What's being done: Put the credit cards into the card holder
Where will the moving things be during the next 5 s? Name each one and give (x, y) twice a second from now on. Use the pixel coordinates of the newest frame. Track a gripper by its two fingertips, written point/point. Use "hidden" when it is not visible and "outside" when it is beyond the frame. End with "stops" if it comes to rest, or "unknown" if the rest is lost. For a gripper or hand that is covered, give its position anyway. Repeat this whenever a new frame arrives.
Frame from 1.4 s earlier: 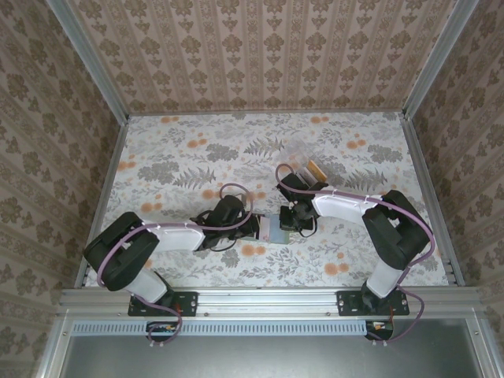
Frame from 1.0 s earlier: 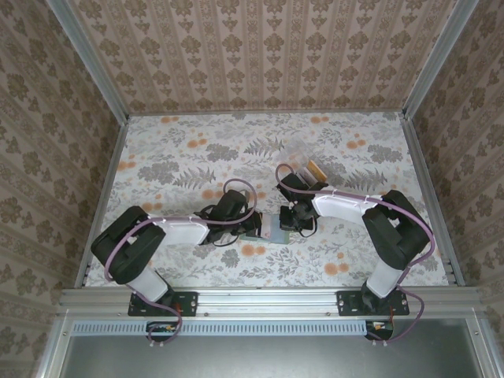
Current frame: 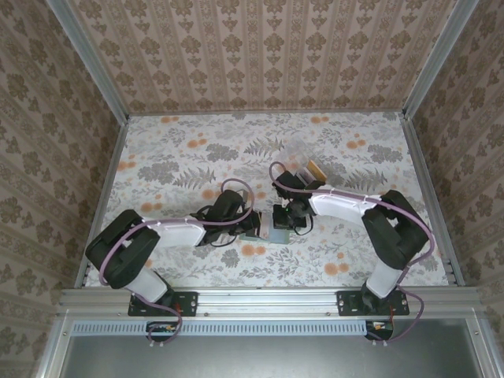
pale pink credit card with black stripe: (261, 225) (260, 223) (261, 225) (263, 226) (264, 227) (265, 227) (268, 226) (270, 226) stops
robot's left gripper: (258, 220)/(258, 220) (254, 218)/(255, 218) (257, 220)/(258, 220) (260, 219)/(261, 219) (259, 225)/(262, 224) (256, 224)/(263, 224) (261, 224)/(269, 224) (266, 223)/(275, 224) (267, 224)/(275, 224) (261, 223)/(273, 223) (253, 219)/(266, 220)
robot's right gripper: (278, 226)/(279, 227) (280, 227)/(283, 227) (288, 227)/(291, 227) stops

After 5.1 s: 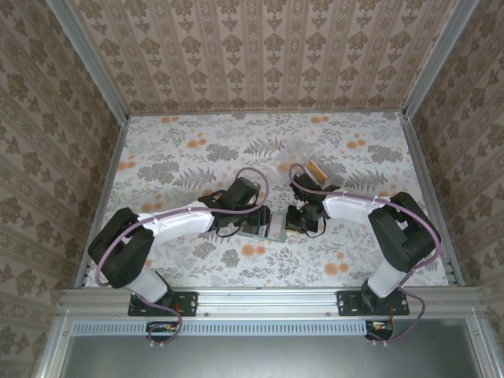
green card holder: (264, 225) (264, 225) (264, 226) (264, 226) (264, 226) (264, 226) (264, 226) (265, 225) (271, 225) (275, 225) (276, 225)
robot's left gripper: (254, 216)/(266, 216) (265, 226)/(271, 226) (269, 226)/(275, 226) (254, 211)/(264, 211) (234, 212)/(247, 210) (227, 217)/(243, 212) (232, 221)/(247, 216) (242, 220)/(251, 216) (258, 213)/(265, 210) (278, 220)/(285, 217) (278, 220)/(285, 217)
robot's right gripper: (288, 229)/(290, 230) (288, 229)/(290, 230) (288, 228)/(290, 229) (288, 213)/(292, 214) (296, 203)/(304, 205) (289, 212)/(297, 213) (286, 226)/(290, 226) (288, 229)/(291, 229) (288, 228)/(291, 229) (301, 212)/(309, 215) (299, 225)/(304, 227)

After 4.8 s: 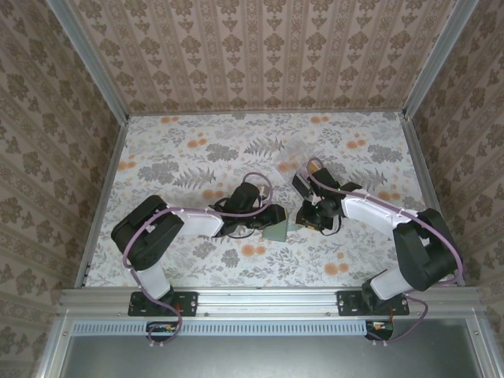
robot's left gripper: (278, 220)/(285, 217) (278, 220)/(285, 217) (273, 216)/(283, 213) (261, 222)/(270, 220) (265, 226)/(272, 225) (267, 225)/(273, 224) (267, 225)/(273, 224) (267, 225)/(272, 224) (268, 225)/(273, 224) stops
robot's right gripper: (299, 223)/(306, 226) (300, 225)/(302, 226) (299, 224)/(299, 224) (294, 220)/(294, 220) (283, 219)/(284, 219) (281, 224)/(281, 224) (281, 225)/(281, 225) (279, 224)/(280, 224) (282, 214)/(287, 216) (298, 221)/(299, 222) (297, 220)/(306, 222)

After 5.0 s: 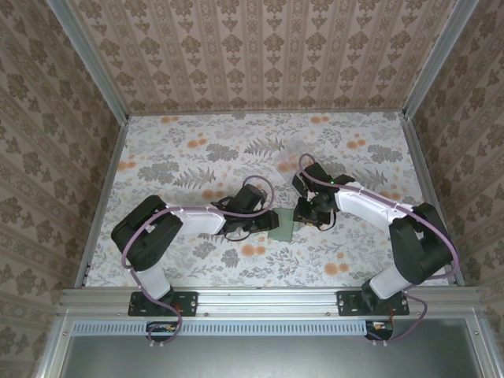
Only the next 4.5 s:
robot's left gripper: (268, 225)/(277, 223) (268, 225)/(277, 223) (269, 225)/(277, 224) (271, 225)/(277, 224) (271, 225)/(277, 224) (271, 225)/(277, 224) (264, 224)/(276, 222) (168, 187)/(197, 180) (147, 195)/(175, 193) (147, 184)/(175, 181)
robot's right gripper: (297, 221)/(306, 223) (300, 223)/(303, 223) (302, 223)/(302, 223) (289, 220)/(289, 220) (286, 222)/(287, 222) (284, 223)/(285, 223) (286, 216)/(300, 219) (343, 195)/(373, 198) (344, 177)/(372, 180) (340, 175)/(368, 177)

